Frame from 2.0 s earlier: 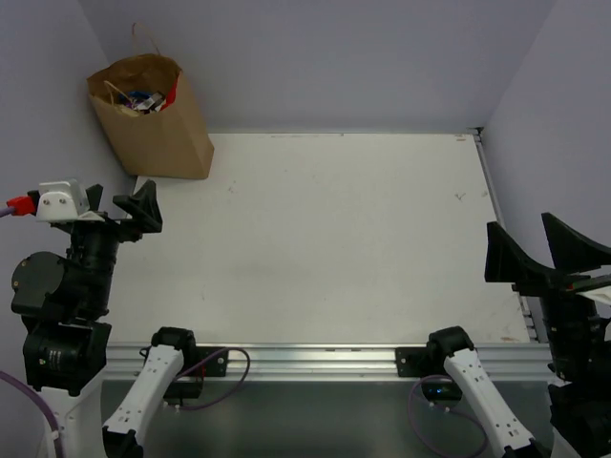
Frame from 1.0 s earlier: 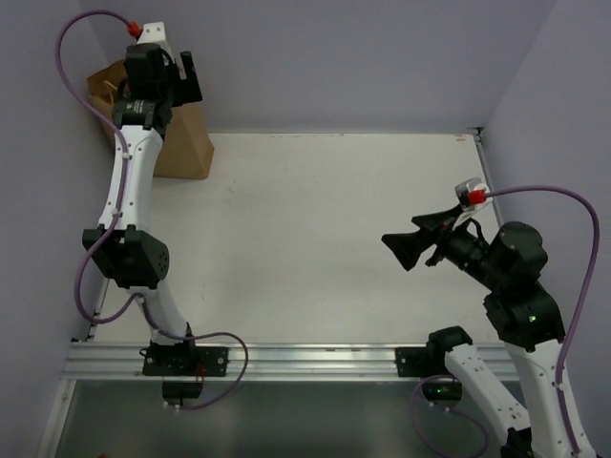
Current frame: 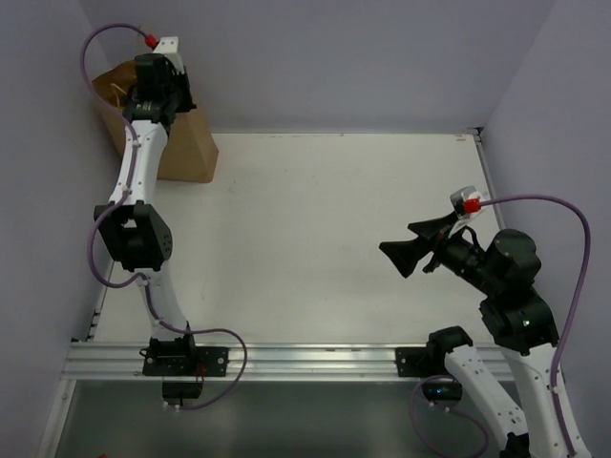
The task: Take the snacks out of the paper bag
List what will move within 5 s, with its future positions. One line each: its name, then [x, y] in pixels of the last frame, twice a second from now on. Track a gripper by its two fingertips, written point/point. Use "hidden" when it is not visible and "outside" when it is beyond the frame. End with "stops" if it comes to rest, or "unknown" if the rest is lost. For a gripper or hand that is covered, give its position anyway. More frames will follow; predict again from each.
brown paper bag: [157, 123] [220, 169] [235, 184] [235, 186] [234, 187] [233, 188] [233, 188] [233, 188] [234, 187] [243, 181] [246, 202]
purple M&M's packet 1: hidden hidden [235, 158] [235, 158] [234, 159] [234, 159] [234, 159] [234, 159] [235, 159] [246, 157] [251, 188]
brown chocolate bar: hidden [238, 157] [242, 169] [243, 172] [243, 173] [243, 174] [243, 174] [243, 174] [244, 173] [252, 171] [257, 210]
purple M&M's packet 2: hidden hidden hidden hidden hidden hidden hidden hidden hidden [259, 167] [271, 202]
blue Doritos bag: hidden [237, 147] [248, 157] [251, 159] [250, 160] [250, 160] [250, 160] [250, 160] [252, 161] [267, 166] [276, 213]
red Doritos bag: hidden hidden [222, 169] [222, 169] [221, 170] [221, 170] [221, 170] [221, 170] [222, 168] [236, 161] [248, 191]
large red and cream chip bag: hidden hidden [207, 168] [208, 165] [207, 166] [206, 166] [206, 166] [206, 166] [209, 164] [225, 151] [248, 177]
red snack bag with white label: hidden hidden [227, 194] [227, 194] [226, 194] [225, 195] [225, 195] [225, 195] [225, 192] [223, 178] [224, 209]
robot's left gripper: [191, 97]/[191, 97] [237, 156]/[237, 156] [213, 150]/[241, 152] [177, 160]/[202, 153] [187, 176]/[202, 171] [174, 131]/[200, 123] [168, 171]/[191, 164] [172, 184]/[187, 179] [183, 178]/[183, 178] [198, 143]/[198, 143] [225, 154]/[225, 154]
robot's right gripper: [381, 242]/[408, 224] [387, 245]/[414, 225] [388, 246]/[415, 225] [390, 249]/[418, 227] [391, 251]/[419, 228] [390, 251]/[418, 228] [390, 252]/[417, 229] [389, 251]/[417, 228] [386, 248]/[412, 225] [364, 219]/[387, 194] [285, 220]/[305, 197]

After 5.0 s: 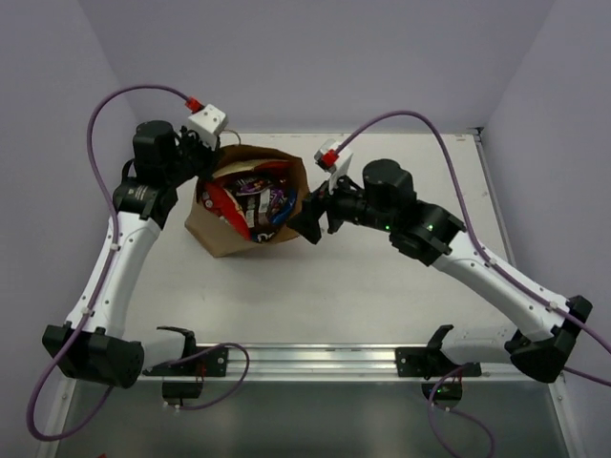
brown paper bag: [246, 200] [244, 220] [244, 220] [243, 219] [240, 215] stops
purple M&M's packet 1: [251, 187] [248, 207] [248, 207] hidden [262, 182] [320, 152] [352, 174] [353, 179] stops
brown chocolate bar: [258, 208] [250, 236] [249, 238] [246, 237] [248, 226] [248, 219] [248, 220] [249, 221] hidden hidden [250, 225]
purple M&M's packet 2: [271, 202] hidden hidden hidden [262, 224] [262, 222] [262, 223] [262, 224] hidden hidden hidden
blue Doritos bag: [277, 211] [266, 243] [264, 244] [262, 243] [264, 237] stops
red Doritos bag: [248, 190] [244, 213] hidden hidden [248, 209] [252, 207] [252, 207] stops
large red and cream chip bag: [248, 176] [243, 195] [241, 196] [241, 195] [242, 192] stops
red snack bag with white label: [224, 208] [216, 231] stops
robot's left gripper: [224, 151]/[224, 151] [227, 165]/[227, 165] [227, 165]/[227, 165] [225, 165]/[225, 165] [220, 161]/[220, 161] [215, 158]/[215, 158] [219, 161]/[219, 161] [220, 164]/[220, 164] stops
robot's right gripper: [288, 221]/[309, 197] [259, 223]/[272, 203] [240, 231]/[248, 211] [237, 212]/[239, 210] [251, 204]/[251, 203] [342, 139]/[342, 139] [343, 176]/[348, 174] [315, 156]/[337, 148] [240, 240]/[262, 232] [241, 244]/[259, 241] [249, 236]/[252, 236]

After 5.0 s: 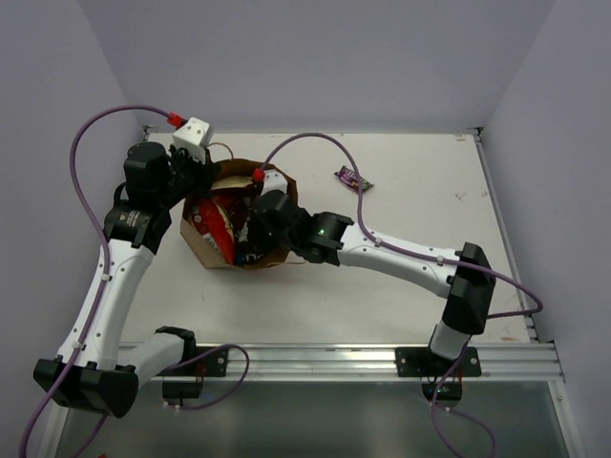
brown chocolate bar: [250, 225] [357, 156] [399, 173] [406, 185] stops
purple M&M's packet 2: hidden [256, 225] [256, 225] [255, 225] [250, 227] [248, 233] [250, 232] [255, 226] [305, 193] [353, 198] [347, 210]
robot's right gripper: [250, 234]/[252, 233] [349, 171]/[351, 171] [391, 175]/[397, 177] [340, 162]/[362, 160] [251, 230]/[273, 218] [251, 238]/[274, 231] [261, 225]/[267, 224] [265, 219]/[267, 219] [314, 188]/[316, 187] [366, 197]/[367, 197] [336, 189]/[360, 191]

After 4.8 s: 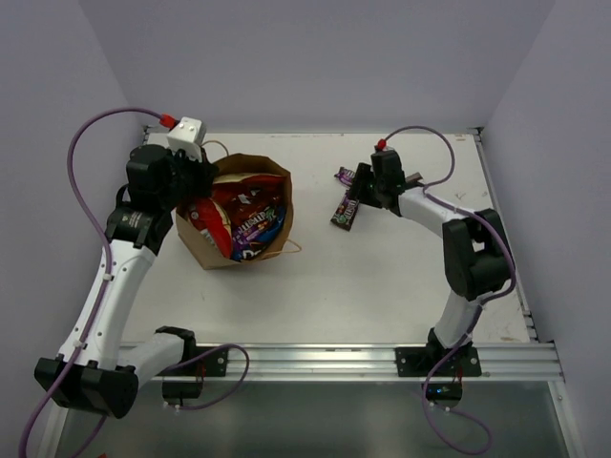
purple M&M's packet 3: [254, 225] [255, 228] [254, 234] [254, 238] [254, 239] [255, 239] [254, 238] [254, 238] hidden [252, 223] [251, 220]
red snack bag with white label: [210, 224] [211, 227] [214, 231] stops
robot's left gripper: [217, 168]/[217, 168] [217, 170]/[217, 170] [220, 174]/[220, 174] [229, 179]/[229, 179] stops
robot's right gripper: [348, 195]/[363, 199] [291, 190]/[314, 179] [263, 246]/[274, 219] [262, 258]/[272, 229] [266, 245]/[268, 238] [266, 235]/[266, 235] [260, 236]/[265, 225] [251, 247]/[259, 224] [252, 239]/[253, 236] [260, 220]/[260, 219] [256, 224]/[257, 223]

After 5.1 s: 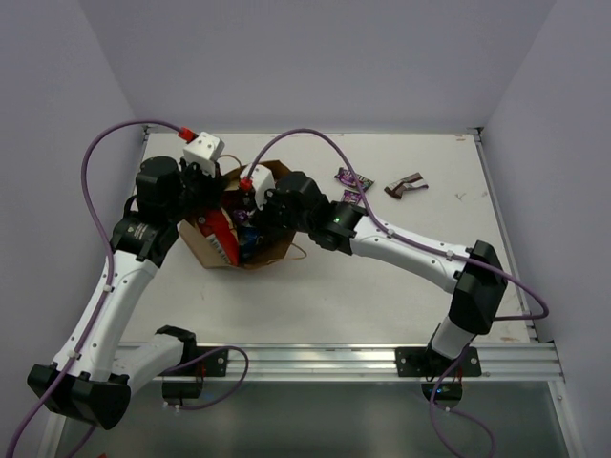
purple M&M's packet 3: [250, 219] [255, 214] [361, 169] [382, 211] [381, 225] hidden [381, 225] hidden [381, 225] stops
blue Doritos bag: [260, 230] [260, 230] [262, 226] [263, 225] [263, 226] hidden [262, 229] [264, 205] [356, 145] [416, 194] [429, 202]
robot's left gripper: [229, 179]/[229, 179] [228, 179]/[228, 179] [223, 176]/[223, 176] [223, 176]/[223, 176] [224, 177]/[224, 177] [225, 179]/[225, 179] [226, 180]/[226, 180] [223, 175]/[223, 175] [217, 174]/[217, 174] [216, 175]/[216, 175] [222, 177]/[222, 177]
robot's right gripper: [251, 221]/[252, 220] [244, 219]/[245, 218] [355, 158]/[357, 157] [376, 211]/[385, 212] [309, 185]/[330, 166] [253, 251]/[261, 218] [259, 238]/[261, 234] [264, 202]/[265, 201] [372, 121]/[372, 121] [424, 184]/[438, 188] [333, 165]/[361, 144]

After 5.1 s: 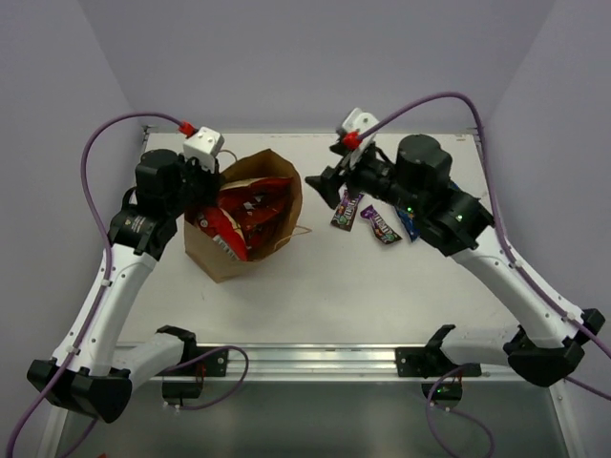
brown paper bag: [242, 216] [246, 222] [248, 225] [248, 225] [242, 223] [238, 222] [242, 221] [250, 218] [254, 220] [253, 220] [245, 221]
red Doritos bag: [261, 216] [263, 226] [264, 229] [264, 228] [271, 212] [321, 176] [361, 210] [342, 241] stops
large red and cream chip bag: [253, 195] [257, 203] [262, 204] [263, 204] [249, 204] [248, 204] [251, 203] [255, 201] [260, 209] [261, 207] [260, 193]
red snack bag with white label: [221, 231] [222, 241] [222, 242] [223, 241] [223, 236] [223, 231] [226, 229] [231, 227] [233, 231] [233, 232] [223, 236]
robot's right gripper: [306, 178]/[328, 148] [255, 246]/[260, 214] [254, 240]/[262, 207] [257, 222]/[257, 222] [265, 199]/[265, 199] [359, 143]/[359, 143] [347, 212]/[347, 212] [321, 204]/[348, 188] [259, 194]/[272, 158] [258, 200]/[260, 195] [268, 182]/[268, 181]

